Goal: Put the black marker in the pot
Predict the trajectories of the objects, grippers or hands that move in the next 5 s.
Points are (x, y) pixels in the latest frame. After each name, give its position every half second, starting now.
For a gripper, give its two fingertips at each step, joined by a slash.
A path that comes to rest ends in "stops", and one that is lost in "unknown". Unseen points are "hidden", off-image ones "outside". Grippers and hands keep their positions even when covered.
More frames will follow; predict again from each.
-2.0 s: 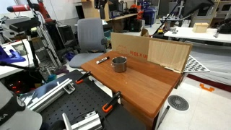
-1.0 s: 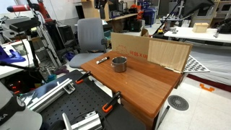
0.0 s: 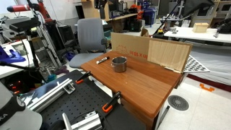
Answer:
gripper: (120, 11)/(104, 18) (118, 14)/(103, 21) (116, 23)/(102, 28) (116, 34)/(104, 37) (113, 43)/(102, 43) (110, 50)/(101, 49) (108, 55)/(100, 54) (109, 58)/(101, 56) (108, 60)/(100, 58) (108, 61)/(102, 60) (108, 61)/(106, 61)

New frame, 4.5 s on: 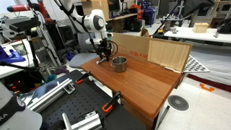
black marker: (103, 60) (103, 60) (104, 59) (105, 56) (108, 51) (112, 48) (118, 47) (121, 48) (123, 50) (124, 51) (122, 57)
gripper: (108, 61)/(102, 60) (108, 61)/(106, 61) (108, 61)/(106, 60) (108, 56)/(106, 55) (111, 50)/(109, 50) (119, 46)/(116, 46) (125, 45)/(122, 45) (126, 45)/(124, 46) (126, 51)/(124, 51) (128, 48)/(126, 49) (126, 54)/(124, 54)

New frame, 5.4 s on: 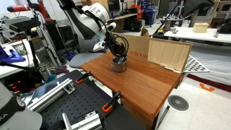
gripper: (126, 56)/(124, 56) (128, 55)/(122, 56) (128, 53)/(121, 55) (127, 45)/(120, 46) (125, 41)/(118, 43) stops

